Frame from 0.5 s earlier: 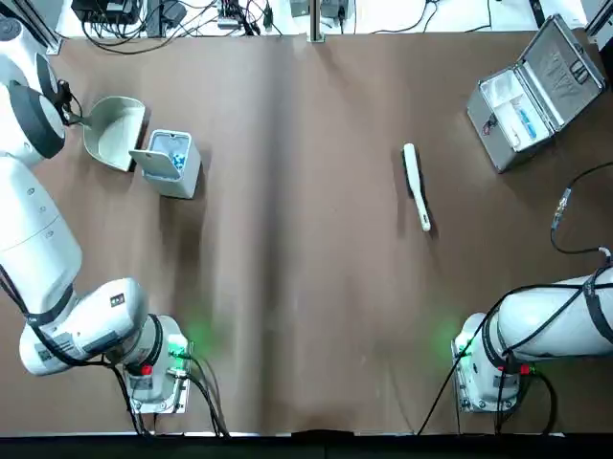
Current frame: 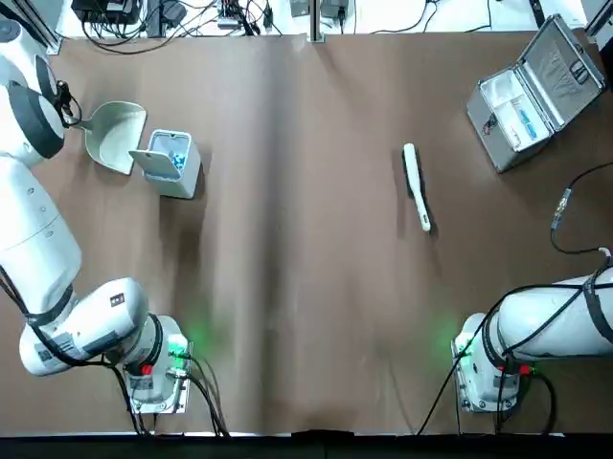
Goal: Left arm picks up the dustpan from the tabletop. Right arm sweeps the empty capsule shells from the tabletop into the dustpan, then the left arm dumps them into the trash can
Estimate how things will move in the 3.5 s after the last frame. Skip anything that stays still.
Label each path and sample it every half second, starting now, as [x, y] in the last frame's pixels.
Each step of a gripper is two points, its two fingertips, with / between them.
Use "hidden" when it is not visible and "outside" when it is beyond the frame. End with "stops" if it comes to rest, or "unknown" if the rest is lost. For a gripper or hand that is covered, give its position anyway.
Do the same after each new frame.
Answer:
left gripper: [69, 126]/[73, 116] [65, 105]/[75, 88] [60, 84]/[77, 60] [68, 68]/[91, 44] [85, 56]/[114, 37] [93, 43]/[125, 26] outside outside

